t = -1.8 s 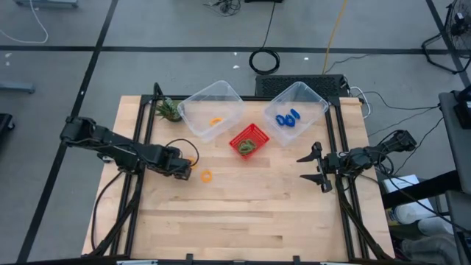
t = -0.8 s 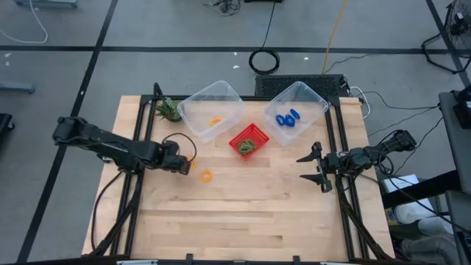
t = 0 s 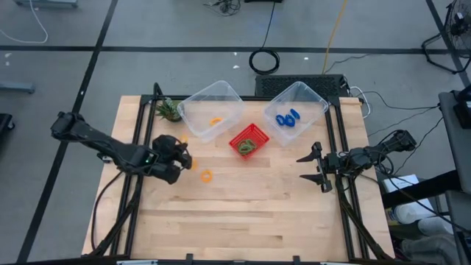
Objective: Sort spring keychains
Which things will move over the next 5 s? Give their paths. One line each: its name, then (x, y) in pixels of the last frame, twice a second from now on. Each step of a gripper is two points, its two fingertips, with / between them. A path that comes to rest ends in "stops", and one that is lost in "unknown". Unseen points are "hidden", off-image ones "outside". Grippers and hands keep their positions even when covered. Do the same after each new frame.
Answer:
orange spring keychain: (182, 140) (177, 124) hidden hidden hidden hidden (217, 121) (217, 127) stops
orange spring keychain: (216, 121) (216, 121) (216, 121) (216, 121) (215, 122) (215, 122) (214, 124) (216, 129) stops
clear plastic bin: (211, 111) (211, 111) (211, 111) (211, 111) (211, 111) (211, 112) (212, 114) (214, 118) stops
robot's left gripper: (188, 144)/(188, 144) (183, 129)/(183, 129) (194, 115)/(194, 115) (210, 106)/(210, 106) (210, 102)/(210, 102) (211, 107)/(213, 110) (209, 109)/(217, 122) (207, 105)/(217, 122) (211, 125)/(218, 145) (210, 158)/(219, 177) (193, 170)/(206, 186)

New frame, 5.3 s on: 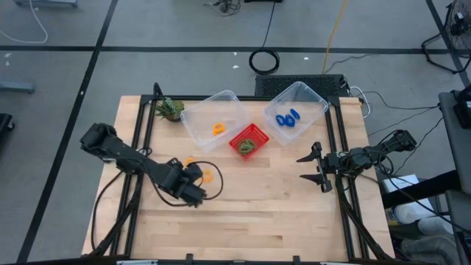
robot's left gripper: (184, 172)/(194, 189) (181, 170)/(183, 189) (190, 164)/(188, 182) (192, 165)/(189, 182) (191, 170)/(189, 179) (190, 175)/(190, 176) (192, 176)/(192, 176) (186, 163)/(186, 163) (202, 132)/(202, 132) (214, 127)/(214, 127) (213, 121)/(216, 127)

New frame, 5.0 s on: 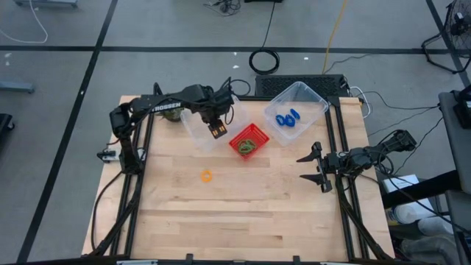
robot's left gripper: (213, 121)/(216, 127) (209, 112)/(217, 127) (195, 144)/(200, 162) (189, 177)/(191, 195) (201, 176)/(201, 194) (206, 177)/(206, 194) (207, 181)/(206, 193) (207, 187)/(207, 187) (201, 184)/(201, 184) (195, 156)/(195, 156) (202, 124)/(202, 124)

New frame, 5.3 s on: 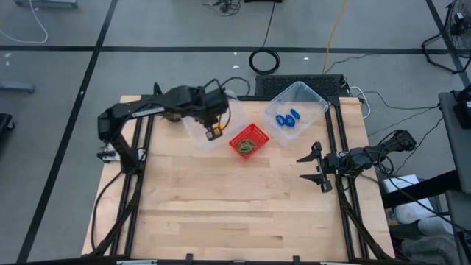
robot's left gripper: (215, 119)/(215, 119) (221, 122)/(221, 122) (217, 123)/(220, 127) (213, 110)/(220, 124) (211, 133)/(216, 152) (211, 155)/(216, 173) (198, 144)/(205, 159) (193, 137)/(199, 153) (191, 149)/(190, 168) (188, 148)/(186, 166) (186, 143)/(185, 161)

